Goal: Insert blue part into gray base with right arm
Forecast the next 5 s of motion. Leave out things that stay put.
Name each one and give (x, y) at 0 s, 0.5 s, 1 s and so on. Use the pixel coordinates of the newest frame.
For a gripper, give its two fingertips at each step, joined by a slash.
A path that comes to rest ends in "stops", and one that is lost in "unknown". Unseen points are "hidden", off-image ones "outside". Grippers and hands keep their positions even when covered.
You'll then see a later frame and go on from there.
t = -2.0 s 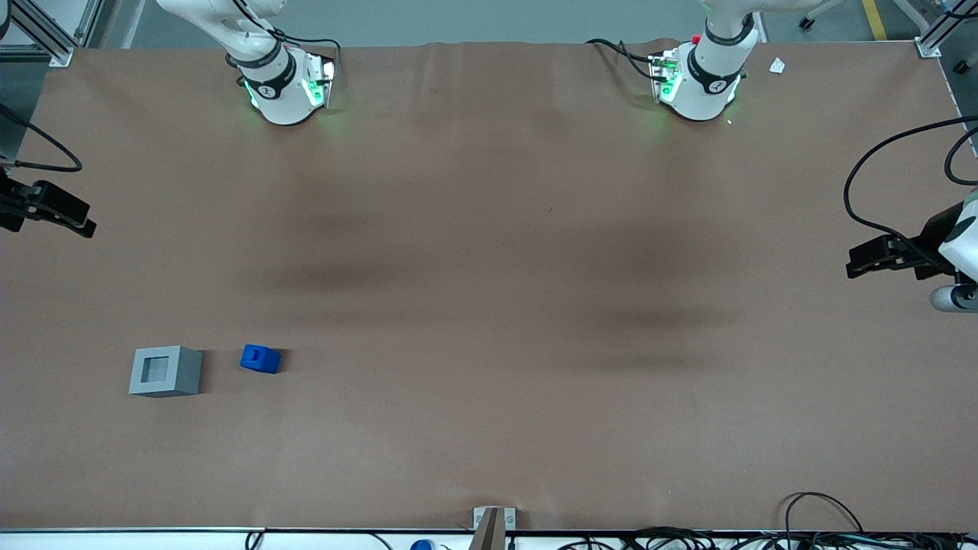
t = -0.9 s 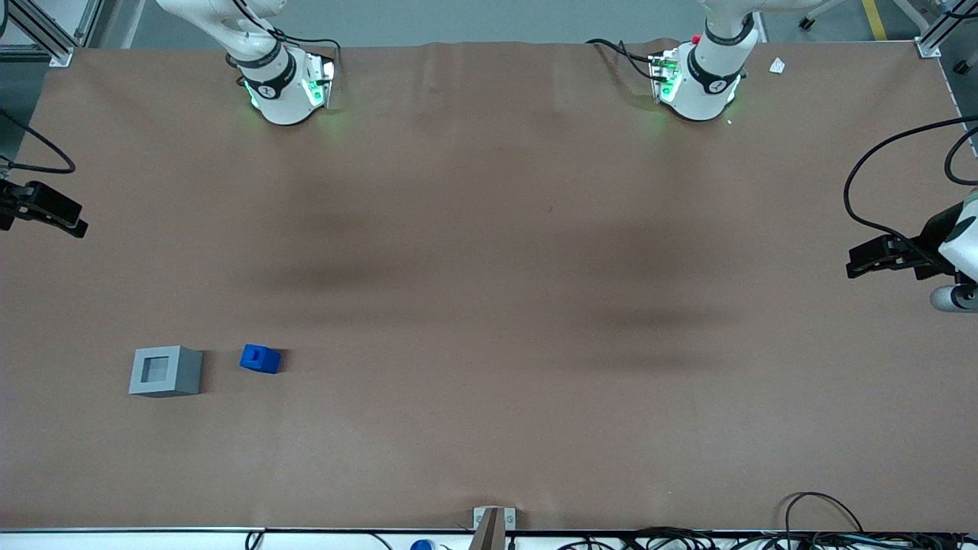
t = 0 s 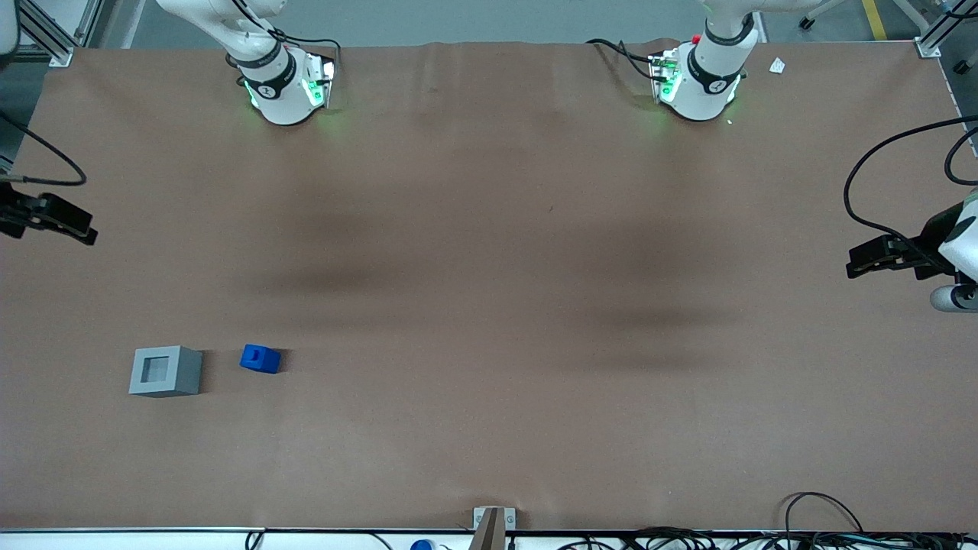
blue block part: (260, 359) (260, 359) (260, 359) (260, 359) (260, 359) (260, 359) (260, 359) (260, 360) (256, 362) (193, 363) (145, 368)
gripper: (29, 235)/(94, 241) (123, 285)/(175, 292) (180, 324)/(226, 329) (211, 339)/(253, 345) (226, 353)/(266, 359) (230, 355)/(269, 361) (242, 355)/(281, 360) (243, 358)/(276, 362) (245, 361)/(266, 364) (172, 365)/(196, 365) (122, 372)/(148, 371)

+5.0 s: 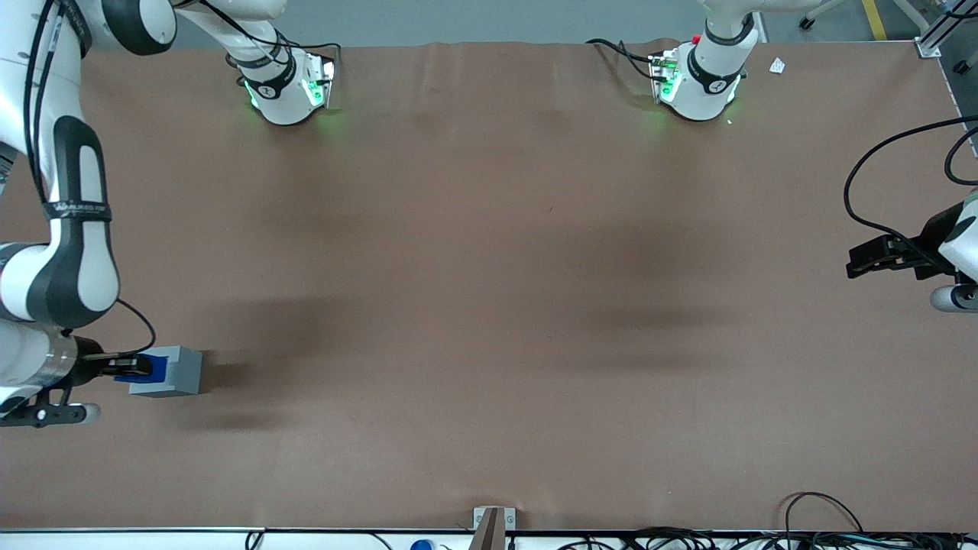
gripper: (124, 371)/(150, 370) (121, 375)/(145, 375) (123, 375)/(146, 375) (126, 370)/(149, 370) (126, 369)/(149, 369) (127, 370)/(150, 370) (126, 376)/(149, 376) (126, 382)/(149, 381) (126, 382)/(151, 382) (115, 383)/(157, 384) (94, 381)/(138, 382)

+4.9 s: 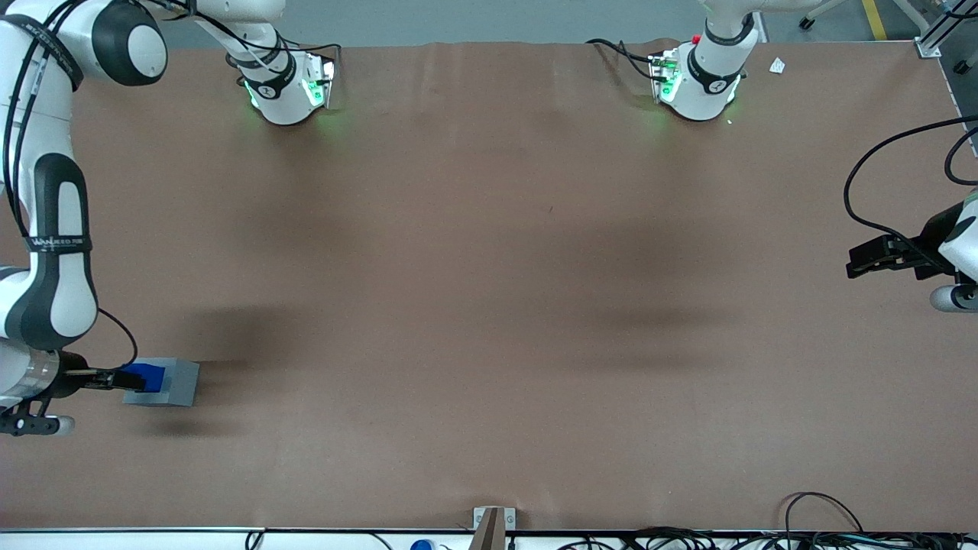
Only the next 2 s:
gripper: (99, 384)/(142, 385) (52, 345)/(101, 345) (30, 286)/(86, 287) (42, 214)/(106, 215) (48, 211)/(112, 212)

